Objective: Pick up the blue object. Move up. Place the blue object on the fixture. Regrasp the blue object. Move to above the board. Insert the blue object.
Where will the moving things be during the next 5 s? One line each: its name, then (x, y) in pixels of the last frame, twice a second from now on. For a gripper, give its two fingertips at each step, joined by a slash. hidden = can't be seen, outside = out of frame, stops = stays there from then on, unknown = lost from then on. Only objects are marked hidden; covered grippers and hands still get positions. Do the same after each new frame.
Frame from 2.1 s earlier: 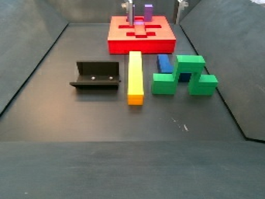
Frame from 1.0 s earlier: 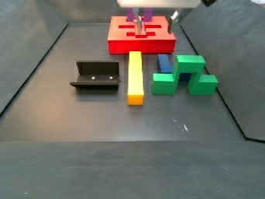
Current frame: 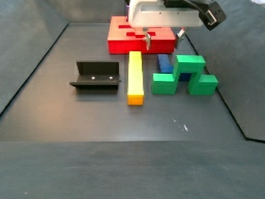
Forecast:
blue U-shaped block: (179, 68) (179, 68) (179, 68) (179, 68) (179, 68) (180, 66) (182, 63) (182, 58) (183, 53) (181, 50) (166, 35)
gripper: (147, 47)/(174, 47) (150, 52)/(176, 51) (152, 56)/(178, 55) (151, 59)/(176, 58) (152, 63)/(176, 61) (158, 62)/(169, 61) (158, 61)/(169, 60) (159, 61)/(170, 60) (157, 58)/(168, 58) (160, 46)/(172, 46) (143, 34)/(156, 34)

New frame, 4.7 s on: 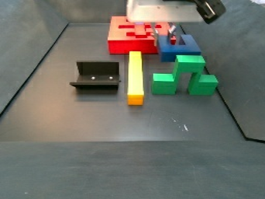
blue U-shaped block: (179, 48) (158, 26) (139, 8) (121, 11) (111, 13) (106, 14) (102, 21) (100, 35) (98, 50) (95, 61) (94, 66)
gripper: (155, 44)/(167, 44) (135, 25)/(148, 25) (116, 5)/(131, 6) (101, 1)/(116, 3) (86, 1)/(102, 4) (87, 2)/(102, 3) (82, 10)/(97, 11) (79, 25)/(94, 26) (78, 39)/(92, 40) (75, 48)/(88, 49) (76, 52)/(89, 53)

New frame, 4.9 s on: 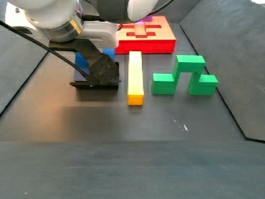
gripper: (76, 52)/(89, 53) (70, 52)/(95, 54) (63, 48)/(93, 48) (60, 51)/(91, 50) (63, 54)/(93, 52) (71, 58)/(100, 55) (66, 52)/(97, 51) (62, 52)/(93, 52) (65, 56)/(95, 56) (66, 58)/(95, 58) (73, 60)/(91, 60)

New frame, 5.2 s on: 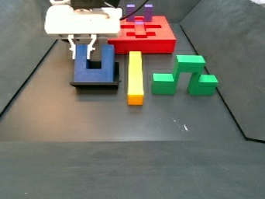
blue U-shaped block: (94, 64) (94, 63) (94, 63) (95, 63) hidden hidden hidden hidden hidden hidden (143, 0)
gripper: (74, 59)/(88, 60) (74, 59)/(88, 59) (74, 59)/(88, 59) (72, 50)/(86, 50) outside outside outside outside outside outside outside

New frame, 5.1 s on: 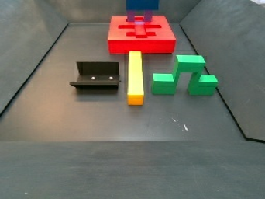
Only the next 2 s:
blue U-shaped block: (143, 0) (143, 4) (141, 13) (142, 18) (141, 25)
gripper: outside outside (123, 9)/(134, 9) (123, 15)/(135, 15) (124, 19)/(135, 19)

